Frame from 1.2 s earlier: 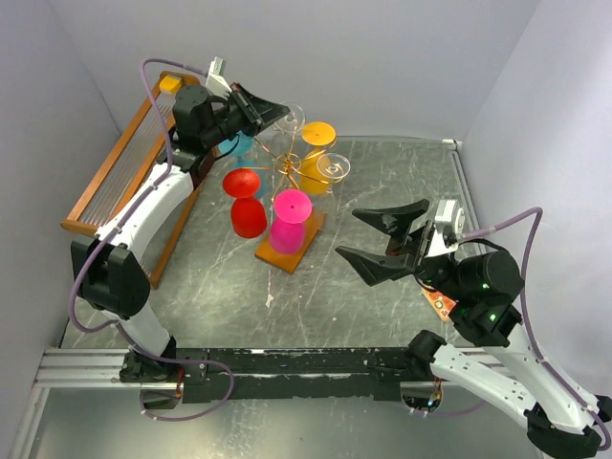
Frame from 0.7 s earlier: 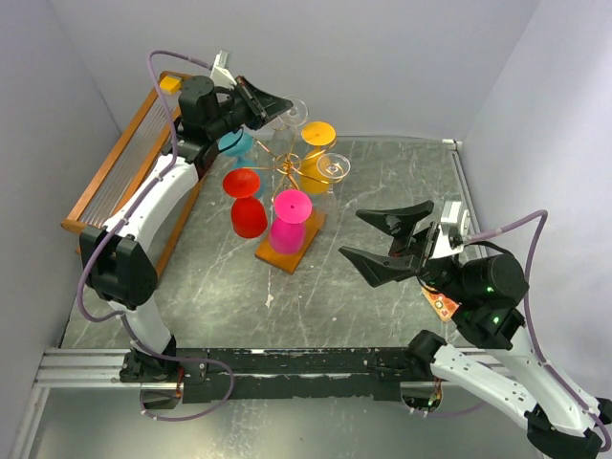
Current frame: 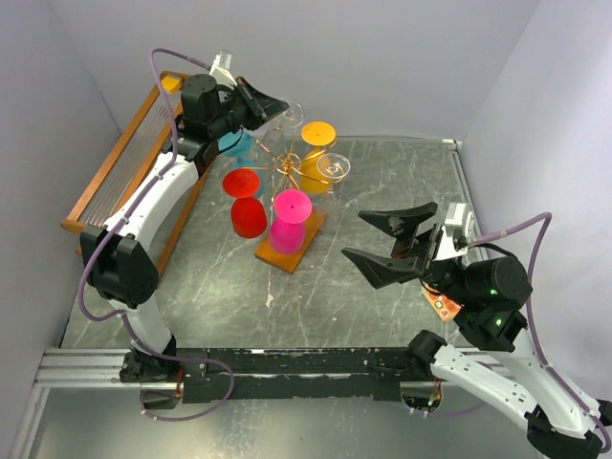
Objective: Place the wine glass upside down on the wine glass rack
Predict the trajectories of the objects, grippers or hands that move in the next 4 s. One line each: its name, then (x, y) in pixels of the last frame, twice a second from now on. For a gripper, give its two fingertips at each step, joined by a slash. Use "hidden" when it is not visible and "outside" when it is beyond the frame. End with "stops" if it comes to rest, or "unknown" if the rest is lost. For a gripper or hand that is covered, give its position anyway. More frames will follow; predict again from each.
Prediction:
robot's left gripper: (288, 107)/(288, 107) (283, 108)/(283, 108) (278, 115)/(278, 115) (273, 121)/(276, 119) (266, 120)/(273, 117) (257, 113)/(271, 109) (216, 104)/(243, 104) (182, 184)/(212, 187) (130, 206)/(168, 218)
robot's right gripper: (343, 246)/(359, 212) (343, 246)/(359, 212) (343, 246)/(358, 213) (343, 246)/(357, 213) (340, 243)/(355, 210) (343, 236)/(360, 206) (355, 210)/(379, 201) (371, 220)/(407, 227) (402, 205)/(440, 215)

